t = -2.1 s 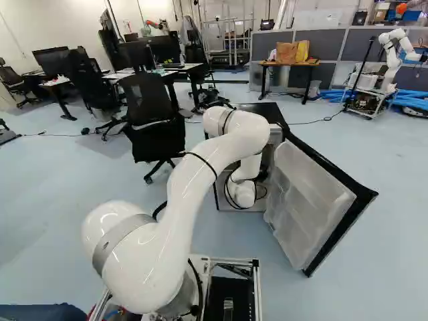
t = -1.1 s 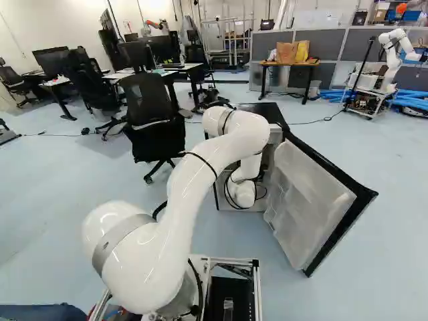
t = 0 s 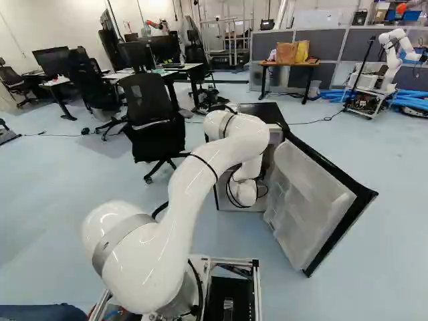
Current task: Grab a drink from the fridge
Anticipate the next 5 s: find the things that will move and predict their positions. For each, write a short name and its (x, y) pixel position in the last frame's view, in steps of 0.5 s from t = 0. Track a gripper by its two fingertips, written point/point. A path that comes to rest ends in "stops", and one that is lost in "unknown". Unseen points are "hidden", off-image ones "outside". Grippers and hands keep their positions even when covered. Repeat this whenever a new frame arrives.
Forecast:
black gripper with orange fingertips: (248, 162)/(267, 167) (249, 161)/(268, 165) (249, 159)/(268, 164) (249, 158)/(268, 162) (249, 157)/(267, 161) (250, 156)/(266, 160) (252, 156)/(263, 159) stops

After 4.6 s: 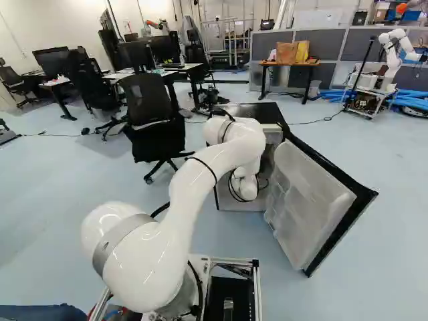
red soda can: hidden hidden hidden hidden (254, 161) (250, 162) (246, 161) (244, 158) (243, 151) (242, 142) (244, 133)
black gripper with orange fingertips: (253, 156)/(262, 159) (253, 156)/(262, 159) (253, 157)/(262, 160) (251, 159)/(260, 161) (249, 160)/(258, 163) (246, 161)/(255, 164) (241, 160)/(251, 163) (238, 156)/(249, 160) (237, 149)/(249, 152) (237, 140)/(249, 142) (239, 132)/(250, 134)

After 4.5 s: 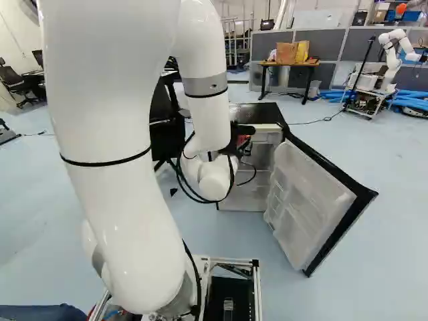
red soda can: (242, 142) (244, 133) (246, 125) (246, 117) (242, 114) (237, 113) (233, 113) stops
black gripper with orange fingertips: (237, 140)/(249, 142) (239, 132)/(250, 134) (240, 123)/(252, 126) (241, 115)/(252, 118) (236, 113)/(248, 115) (231, 112)/(243, 114) (227, 112)/(239, 114) (225, 112)/(240, 114) (221, 112)/(243, 114) (218, 113)/(246, 116) (220, 116)/(249, 119)

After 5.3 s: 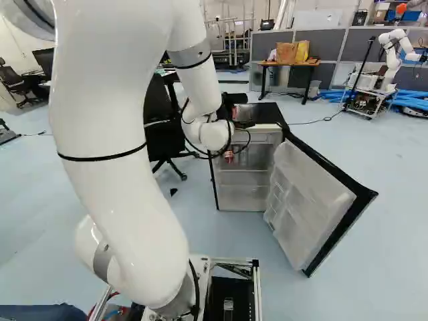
black gripper with orange fingertips: (223, 119)/(253, 123) (234, 122)/(263, 127) (247, 125)/(276, 133) (257, 126)/(286, 140) (267, 126)/(297, 142) (278, 125)/(308, 142) (287, 126)/(319, 143) (295, 128)/(330, 145) (303, 130)/(342, 146) (310, 133)/(347, 151) (314, 136)/(350, 154)

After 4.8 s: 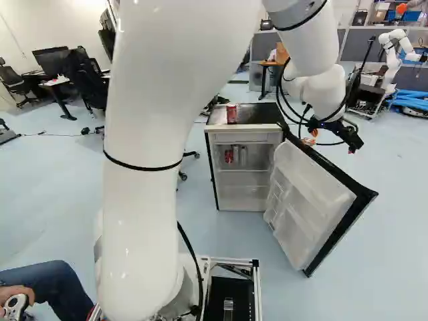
black mini fridge door with white lining: (316, 202) (316, 202) (316, 202) (316, 202) (316, 202) (316, 202) (316, 202) (316, 202) (313, 203) (305, 205) (292, 204)
black gripper with orange fingertips: (314, 135)/(350, 153) (315, 138)/(349, 156) (317, 141)/(349, 160) (318, 144)/(348, 163) (319, 146)/(347, 168) (319, 149)/(346, 172) (318, 151)/(345, 174) (317, 153)/(345, 176) (314, 155)/(342, 179) (310, 159)/(336, 184) (303, 163)/(328, 189)

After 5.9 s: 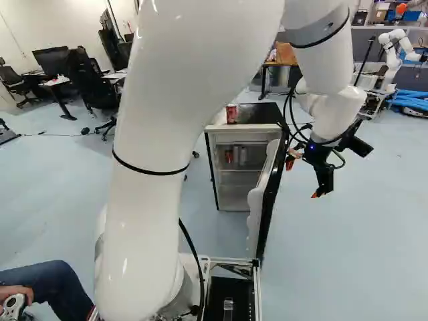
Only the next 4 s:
black mini fridge door with white lining: (267, 201) (260, 197) (256, 193) (253, 190) (251, 187) (249, 183) (247, 180) (246, 178) (246, 175)
black gripper with orange fingertips: (288, 170)/(312, 197) (276, 173)/(299, 200) (264, 175)/(286, 202) (250, 176)/(273, 202) (237, 176)/(260, 200) (225, 173)/(250, 194) (219, 168)/(245, 184) (215, 161)/(240, 174) (213, 156)/(238, 167)

